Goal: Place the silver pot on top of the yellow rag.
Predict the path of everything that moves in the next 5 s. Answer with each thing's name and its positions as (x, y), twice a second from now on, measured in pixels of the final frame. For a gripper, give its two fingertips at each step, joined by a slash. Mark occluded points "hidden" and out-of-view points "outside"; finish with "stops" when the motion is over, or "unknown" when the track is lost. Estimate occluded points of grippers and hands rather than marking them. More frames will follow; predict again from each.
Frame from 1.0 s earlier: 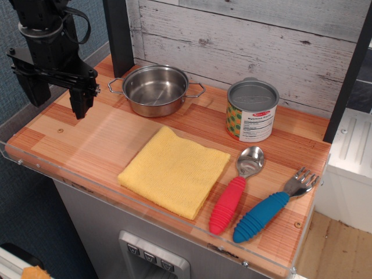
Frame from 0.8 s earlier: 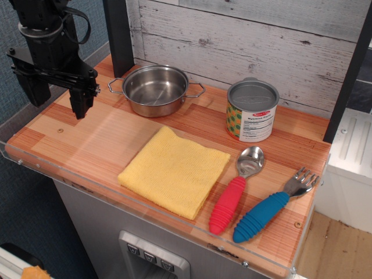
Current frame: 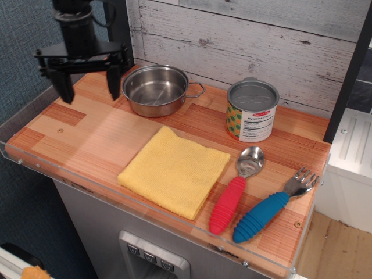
silver pot: (156, 91) (156, 91) (156, 91) (156, 91) (156, 91) (154, 92) (152, 92) (144, 91) (143, 95) (151, 111) (161, 126)
robot gripper: (69, 102)/(115, 99) (95, 102)/(136, 91) (110, 106)/(145, 92) (113, 112)/(147, 98) (119, 116)/(147, 105) (120, 112)/(138, 105) (121, 108)/(129, 105) (110, 106)/(119, 103) (105, 108)/(114, 106) (110, 124)/(120, 122) (119, 141)/(130, 137)

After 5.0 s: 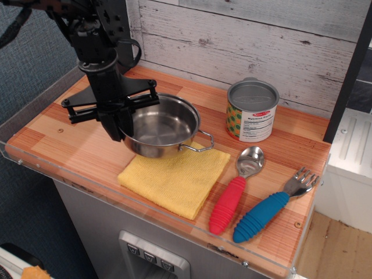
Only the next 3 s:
silver pot: (161, 126) (172, 138) (181, 148) (176, 155) (176, 159) stops
robot gripper: (119, 141)/(130, 137) (128, 151)/(139, 148) (137, 162)/(148, 159) (133, 167)/(145, 164) (130, 170)/(145, 167) (105, 156)/(148, 146) (101, 124)/(151, 119)

